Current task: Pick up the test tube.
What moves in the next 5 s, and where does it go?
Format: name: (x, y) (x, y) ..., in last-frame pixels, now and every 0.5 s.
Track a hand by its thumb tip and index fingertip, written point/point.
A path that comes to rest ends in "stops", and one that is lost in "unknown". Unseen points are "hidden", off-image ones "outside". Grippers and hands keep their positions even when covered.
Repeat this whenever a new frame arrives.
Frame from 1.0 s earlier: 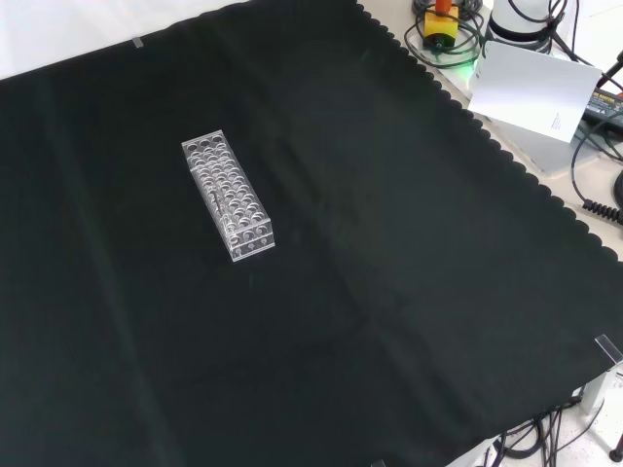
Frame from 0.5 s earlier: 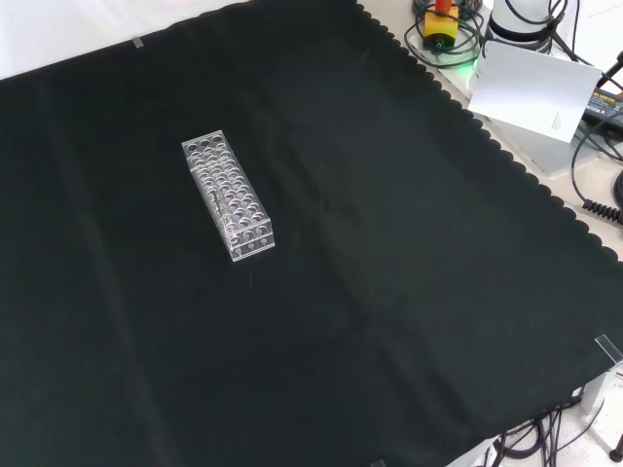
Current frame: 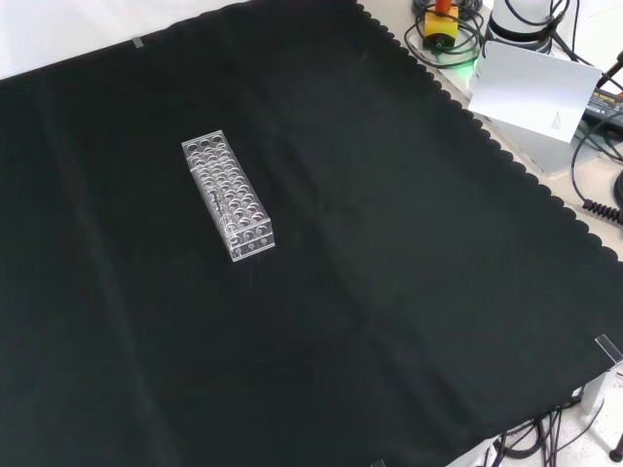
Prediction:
white five-fingered robot hand: outside outside outside outside (233, 121)/(172, 128) (234, 148)/(180, 161) (235, 176)/(187, 193) (235, 185)/(195, 201) (235, 191)/(203, 203) (233, 194)/(208, 205) (233, 200)/(212, 208)

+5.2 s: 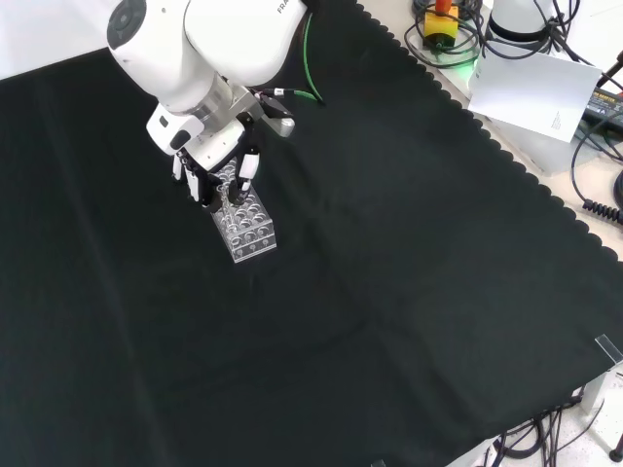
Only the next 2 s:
clear glass test tube: (228, 214) (226, 211) (223, 207) (221, 197) (215, 184)
white five-fingered robot hand: (235, 202)/(214, 209) (232, 200)/(212, 206) (229, 198)/(209, 202) (227, 189)/(205, 194) (222, 175)/(201, 179)

